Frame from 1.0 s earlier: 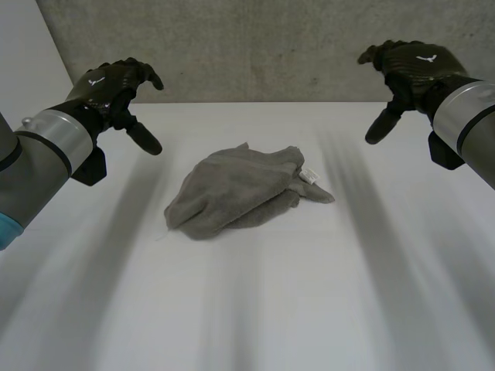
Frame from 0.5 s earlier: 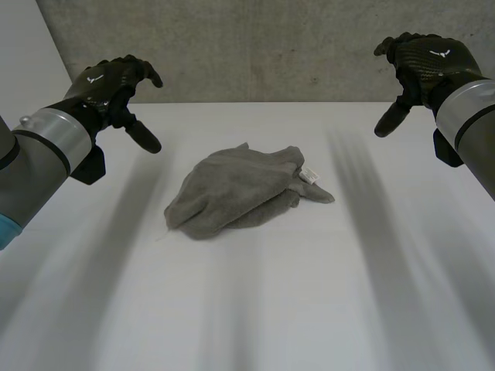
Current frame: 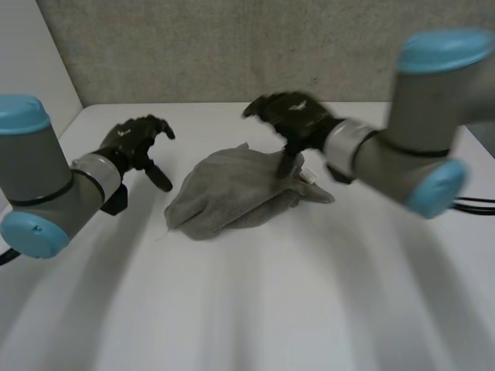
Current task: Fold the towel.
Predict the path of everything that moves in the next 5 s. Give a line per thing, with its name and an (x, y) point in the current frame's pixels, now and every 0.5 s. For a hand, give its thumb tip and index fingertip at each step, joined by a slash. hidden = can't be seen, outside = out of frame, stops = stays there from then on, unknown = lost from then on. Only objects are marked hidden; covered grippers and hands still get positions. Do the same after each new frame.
gray towel: (240, 189) (247, 191) (289, 213) (295, 224) (307, 230) (318, 235) (325, 228) (315, 175) (281, 76) (271, 99) (277, 181)
left hand: (169, 189)/(172, 138) (162, 195)/(165, 145) (184, 211)/(194, 160) (208, 235)/(230, 186) (222, 235)/(253, 190) (244, 232)/(276, 194) (259, 212)/(283, 188) (245, 152)/(259, 134) (204, 79)/(218, 56) (180, 120)/(191, 99) (165, 215)/(174, 197)
right hand: (280, 175)/(244, 115) (258, 209)/(240, 178) (310, 232)/(281, 189) (289, 228)/(252, 179) (309, 244)/(279, 211) (340, 241)/(312, 210) (358, 218)/(331, 196) (371, 162)/(346, 136) (368, 66)/(349, 46) (368, 113)/(349, 89) (374, 225)/(353, 195)

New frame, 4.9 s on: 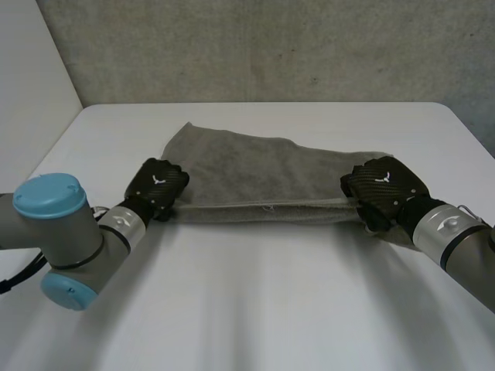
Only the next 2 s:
gray towel: (277, 181) (278, 183) (275, 189) (256, 137) (250, 168)
left hand: (169, 215)/(179, 197) (145, 214)/(154, 195) (131, 201)/(138, 184) (75, 68)/(84, 49) (98, 90)/(106, 72)
right hand: (369, 226)/(347, 195) (393, 220)/(374, 197) (399, 240)/(381, 221) (453, 89)/(437, 65) (402, 86)/(386, 64)

